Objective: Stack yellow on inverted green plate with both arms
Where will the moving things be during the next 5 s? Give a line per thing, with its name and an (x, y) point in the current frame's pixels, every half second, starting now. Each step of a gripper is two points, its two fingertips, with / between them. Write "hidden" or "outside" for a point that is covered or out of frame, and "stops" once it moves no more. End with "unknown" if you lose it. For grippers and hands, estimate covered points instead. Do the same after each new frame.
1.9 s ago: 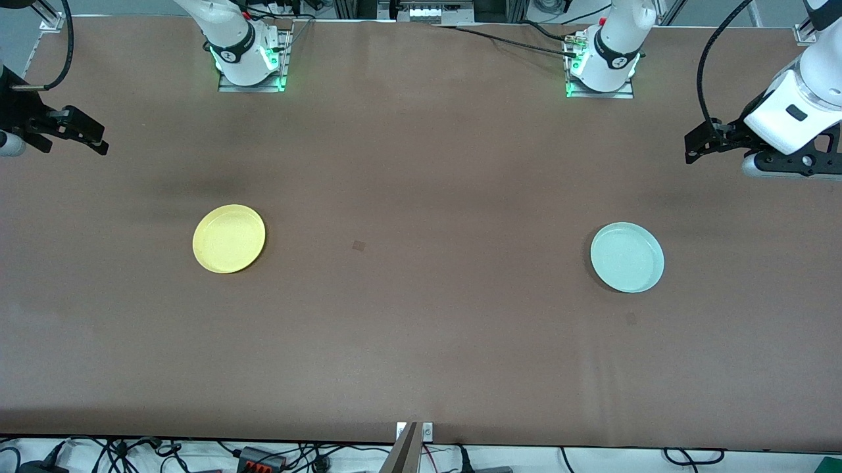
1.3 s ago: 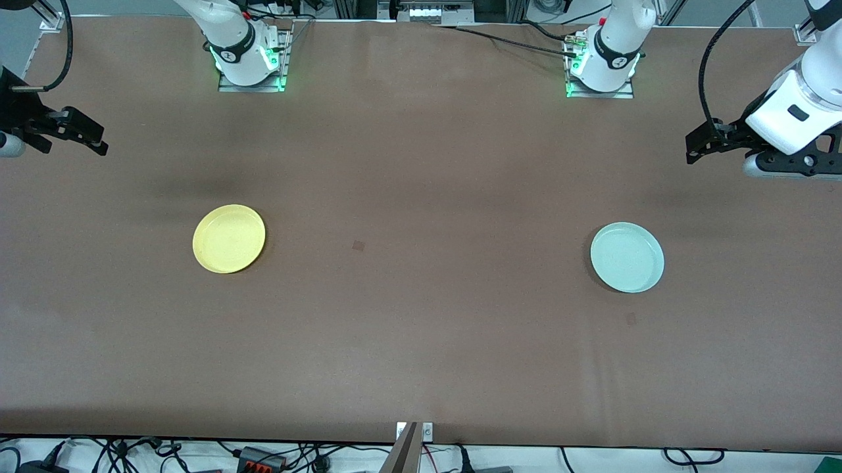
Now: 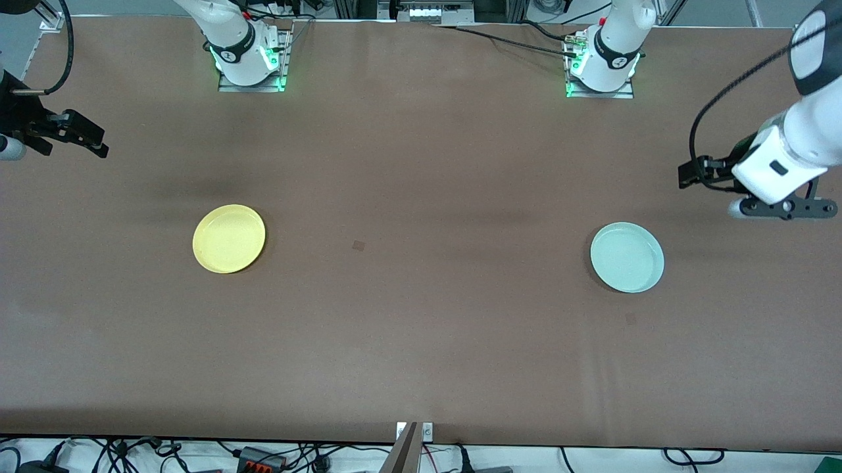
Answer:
pale green plate: (626, 258) (626, 258) (626, 258) (626, 258) (626, 258) (628, 260) (638, 262) (646, 259) (625, 257) (591, 251) (555, 245)
robot's left gripper: (682, 183)/(733, 184) (678, 239)/(722, 240) (674, 257)/(711, 264) (656, 262)/(686, 273) (652, 263)/(670, 271) (657, 266)/(658, 266) (673, 274)/(674, 274) (687, 268)/(688, 269) (667, 260)/(668, 261) (629, 246)/(631, 246) (576, 227)/(578, 227)
robot's right gripper: (52, 151)/(103, 153) (53, 152)/(104, 154) (54, 152)/(105, 154) (55, 155)/(107, 158) (65, 164)/(115, 166) (72, 170)/(121, 171) (85, 177)/(133, 178) (133, 210)/(173, 211) (163, 228)/(197, 231) (185, 230)/(208, 232) (195, 230)/(202, 231)

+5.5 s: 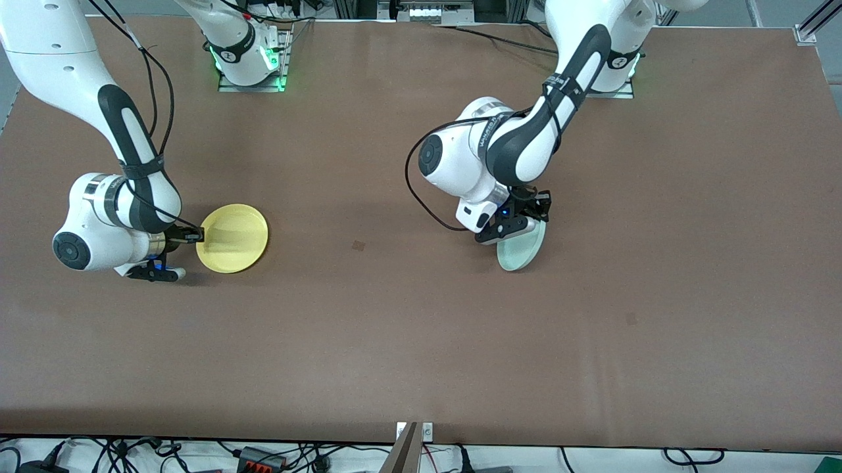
yellow plate: (232, 238) (219, 246) (232, 246) (240, 246) (240, 248) (253, 247) (308, 237) (363, 227) (420, 230) (458, 230) (462, 239)
pale green plate: (522, 239) (517, 237) (510, 240) (495, 244) (476, 247) (460, 250) stops
robot's left gripper: (546, 218)/(547, 218) (539, 214)/(540, 214) (523, 220)/(533, 216) (465, 230)/(500, 221) (442, 233)/(480, 228) (454, 245)/(494, 241) (541, 259)/(585, 257) (621, 241)/(668, 239) (667, 230)/(716, 227) (683, 223)/(734, 225) (687, 214)/(738, 217)
robot's right gripper: (198, 231)/(199, 231) (178, 237)/(179, 237) (196, 238)/(197, 238) (197, 239)/(198, 238) (194, 245)/(195, 245) (200, 247)/(201, 246) (249, 239)/(250, 239) (320, 228)/(321, 227) (383, 224)/(384, 224) (421, 222)/(422, 222) (425, 230)/(426, 230)

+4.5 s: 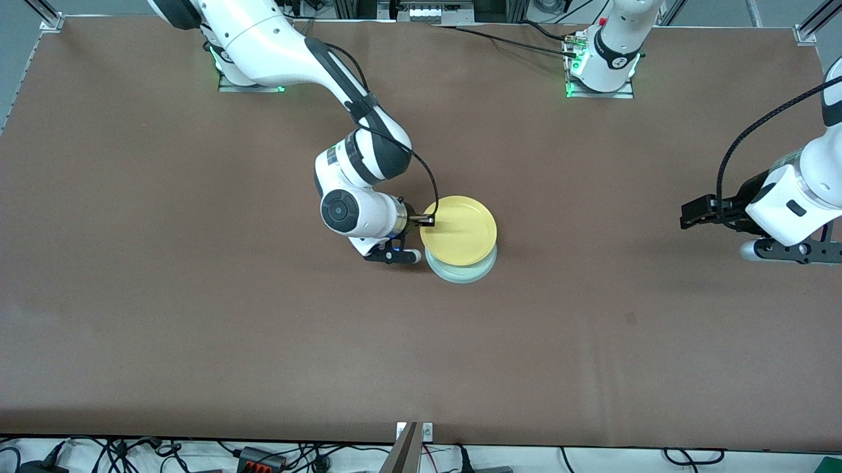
robot's left gripper: (683, 223)/(734, 226) (687, 215)/(738, 218) (692, 204)/(745, 205) (710, 174)/(765, 173) (705, 173)/(760, 174) (704, 174)/(759, 174) (703, 174)/(758, 175) (692, 172)/(748, 175) stops
robot's right gripper: (421, 222)/(422, 222) (425, 230)/(425, 230) (431, 227)/(432, 227) (427, 233)/(428, 233) (425, 235)/(428, 235) (411, 235)/(438, 237) (321, 241)/(360, 243) (211, 242)/(255, 244) (127, 244)/(172, 251) (19, 226)/(72, 233) (1, 207)/(60, 211)

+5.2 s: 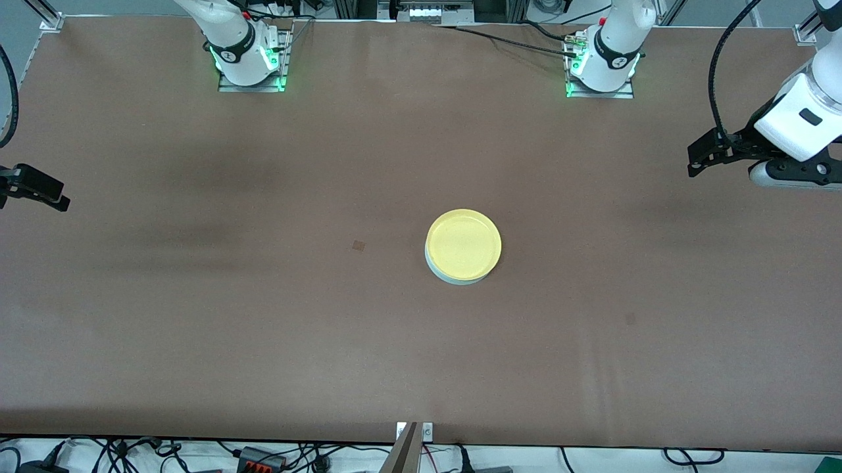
robot's right gripper: (6, 203)/(65, 206) (24, 189)/(80, 192) (33, 175)/(87, 178) (37, 176)/(91, 178) (37, 177)/(91, 180) (37, 178)/(91, 180) (40, 178)/(94, 180) stops

